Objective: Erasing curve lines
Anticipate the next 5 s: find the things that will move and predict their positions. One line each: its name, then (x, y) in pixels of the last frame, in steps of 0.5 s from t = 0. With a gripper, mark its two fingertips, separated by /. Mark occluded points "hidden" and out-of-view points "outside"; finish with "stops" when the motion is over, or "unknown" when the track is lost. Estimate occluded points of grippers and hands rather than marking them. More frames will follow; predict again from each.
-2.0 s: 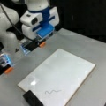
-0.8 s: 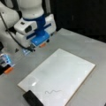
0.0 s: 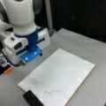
gripper: (26, 65)/(40, 56) (17, 77)/(32, 67) (14, 87)/(29, 77) (17, 94)/(31, 83) (18, 99)/(31, 86) (21, 99)/(34, 87) (22, 103)/(36, 91) (23, 104)/(37, 94) (24, 104)/(37, 94) (26, 104)/(40, 94) (27, 104)/(40, 94)

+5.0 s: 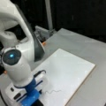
black whiteboard eraser: (33, 100) (33, 100) (33, 100) (33, 100) (34, 100) (33, 97) (35, 95) (40, 93) (43, 92) (44, 92) (43, 93)
gripper: (27, 104)/(40, 94) (27, 104)/(40, 94) outside/(40, 96) (30, 104)/(38, 98) (30, 104)/(38, 98) (27, 97)/(35, 91) (30, 93)/(39, 88) (35, 91)/(44, 88) (38, 89)/(47, 86) (39, 89)/(48, 86) (39, 90)/(47, 87)

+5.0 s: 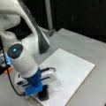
black whiteboard eraser: (43, 93) (44, 92) (49, 90) (54, 87) (57, 88) (61, 88) (63, 87) (66, 85) (66, 86) (64, 87) (62, 88)
gripper: (39, 90)/(47, 87) (40, 90)/(48, 87) (44, 88)/(53, 85) (50, 85)/(57, 82) (53, 86)/(61, 83) (56, 87)/(64, 83) (59, 86)/(67, 81) (61, 84)/(69, 80) (61, 84)/(69, 80) (57, 88)/(65, 84) (57, 88)/(65, 85)

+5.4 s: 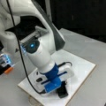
black whiteboard eraser: (61, 90) (60, 90) (59, 90) (57, 91) (55, 91) (52, 91) (47, 93) (40, 97) (35, 99) (32, 101) (34, 100)
gripper: (57, 88)/(65, 85) (57, 88)/(65, 85) (56, 88)/(64, 85) (53, 88)/(62, 86) (51, 89)/(59, 86) (47, 88)/(56, 85) (42, 91)/(50, 87) (34, 98)/(41, 91) (29, 101)/(35, 93) (26, 103)/(32, 95) (30, 102)/(37, 94)

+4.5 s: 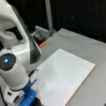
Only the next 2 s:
black whiteboard eraser: (32, 101) (34, 100) (36, 99) stops
gripper: (26, 103)/(32, 95) (30, 102)/(37, 94) (31, 104)/(40, 95) (27, 104)/(38, 93) (24, 96)/(36, 84)

